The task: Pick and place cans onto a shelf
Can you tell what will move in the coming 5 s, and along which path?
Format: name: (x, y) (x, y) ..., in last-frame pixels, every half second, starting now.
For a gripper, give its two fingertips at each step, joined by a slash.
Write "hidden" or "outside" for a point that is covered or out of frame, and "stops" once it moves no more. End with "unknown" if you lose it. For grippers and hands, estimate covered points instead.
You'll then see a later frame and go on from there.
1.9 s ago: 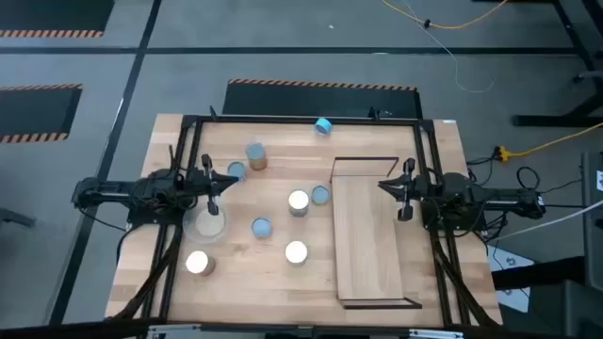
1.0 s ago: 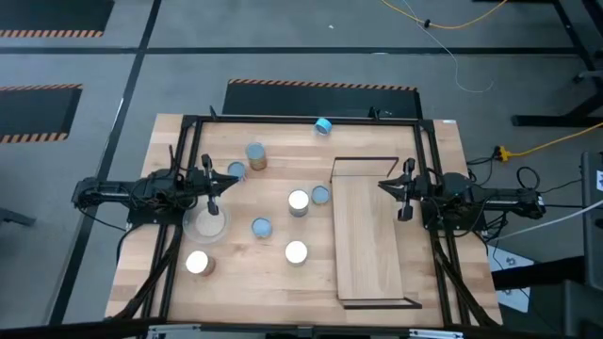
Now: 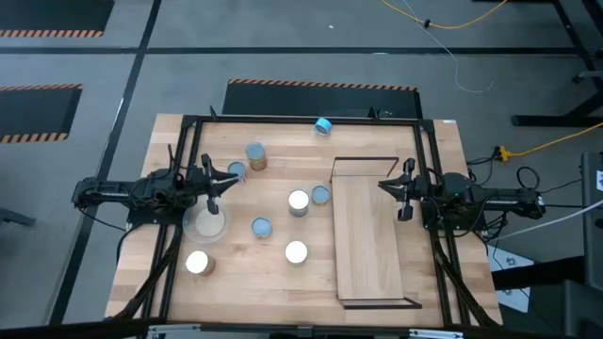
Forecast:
robot's left gripper: (239, 176)/(239, 180) (238, 171)/(239, 179) (235, 166)/(238, 174) (223, 155)/(226, 163) (224, 158)/(227, 169) (224, 155)/(227, 171) (220, 148)/(225, 162) (227, 137)/(234, 151) (246, 116)/(256, 128) (270, 134)/(279, 147) (274, 146)/(283, 158)

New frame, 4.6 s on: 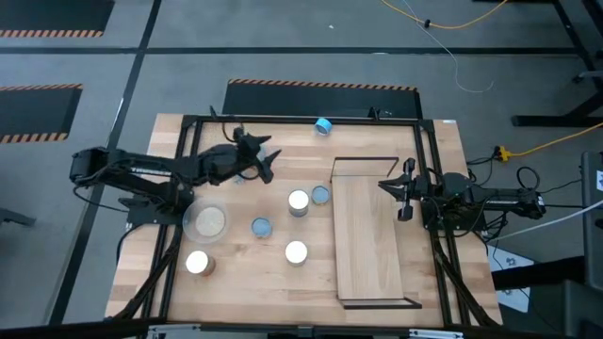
orange-labelled can: (256, 156) (256, 156) (256, 156) (256, 156) (256, 156) (256, 156) (265, 156) (287, 158) (314, 165) (344, 176) (352, 186)
robot's left gripper: (273, 138)/(282, 150) (270, 148)/(279, 159) (259, 151)/(269, 161) (258, 153)/(266, 161) (261, 156)/(264, 159) (263, 158)/(263, 158) (270, 155)/(270, 155) (292, 155)/(292, 155) (312, 167)/(312, 167) (352, 178)/(352, 178) (357, 193)/(357, 193)
robot's right gripper: (379, 184)/(379, 182) (379, 184)/(379, 182) (379, 184)/(379, 182) (379, 184)/(379, 182) (379, 184)/(379, 182) (379, 184)/(379, 182) (379, 184)/(379, 182) (379, 184)/(379, 182) (382, 180)/(383, 178) (388, 175)/(388, 173) (389, 174)/(390, 172)

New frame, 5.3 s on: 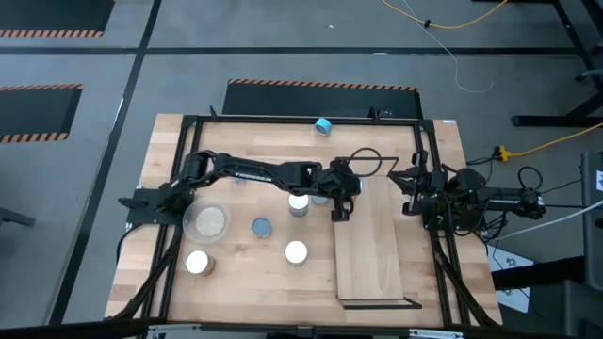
robot's left gripper: (357, 193)/(357, 193) (357, 191)/(357, 193) (360, 188)/(360, 193) (347, 166)/(347, 172) (311, 161)/(311, 167) (300, 177)/(301, 181) (301, 181)/(302, 186) stops
robot's right gripper: (389, 175)/(389, 172) (388, 176)/(388, 173) (388, 175)/(389, 173) (389, 176)/(390, 170) (390, 177)/(391, 166) (363, 178)/(364, 167) (346, 191)/(346, 181) (350, 197)/(351, 186) (353, 198)/(353, 188) (352, 196)/(352, 191) (352, 195)/(352, 194)

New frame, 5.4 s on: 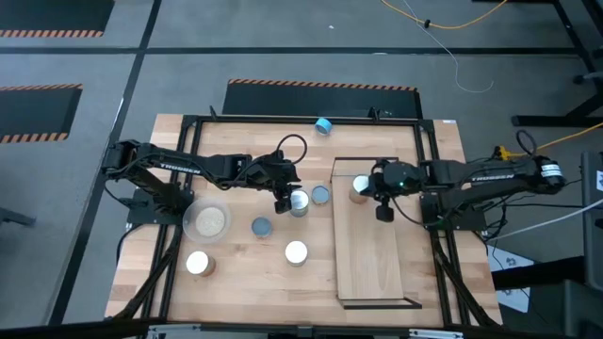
orange-labelled can: (361, 188) (371, 189) stops
robot's left gripper: (301, 181)/(302, 186) (301, 181)/(302, 186) (301, 181)/(302, 186) (301, 181)/(302, 186) (309, 184)/(310, 189) (322, 178)/(324, 183) (325, 187)/(328, 191) (314, 193)/(317, 197) (310, 197)/(313, 201) (308, 201)/(311, 205) (306, 196)/(309, 200)
robot's right gripper: (362, 194)/(362, 194) (374, 194)/(374, 194) (374, 194)/(374, 192) (374, 196)/(374, 190) (376, 194)/(375, 188) (383, 189)/(383, 183) stops

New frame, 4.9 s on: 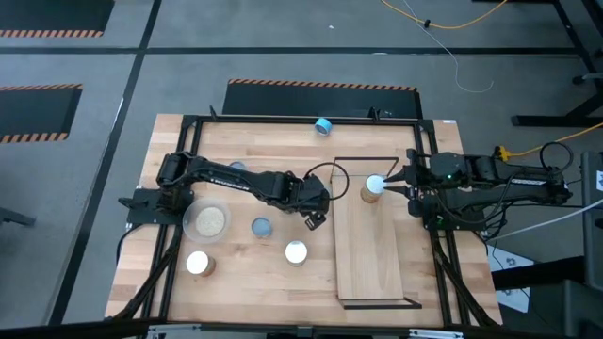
silver can: (291, 201) (290, 201) (290, 201) (290, 200) (289, 200) (290, 200) (301, 199) (321, 197) (333, 194) (344, 192) (349, 193)
robot's left gripper: (309, 198)/(312, 202) (296, 196)/(299, 200) (296, 194)/(301, 199) (297, 198)/(302, 203) (297, 198)/(301, 203) (298, 199)/(299, 200) (304, 200)/(304, 200) (326, 194)/(326, 194) (342, 184)/(342, 184) (344, 188)/(344, 188) (345, 194)/(345, 194)

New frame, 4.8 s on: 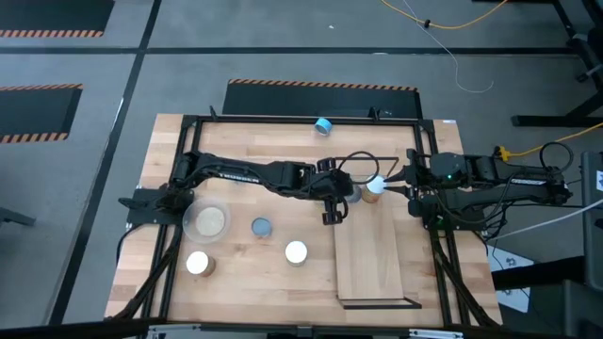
robot's left gripper: (346, 193)/(346, 193) (345, 195)/(345, 195) (344, 196)/(344, 196) (344, 197)/(344, 197) (347, 196)/(347, 198) (348, 195)/(348, 198) (348, 194)/(348, 196) (354, 205)/(354, 205) stops
robot's right gripper: (384, 188)/(384, 182) (384, 188)/(384, 182) (384, 188)/(384, 182) (384, 188)/(384, 182) (384, 188)/(384, 182) (384, 188)/(384, 182) (382, 192)/(382, 185) (375, 193)/(374, 187) stops

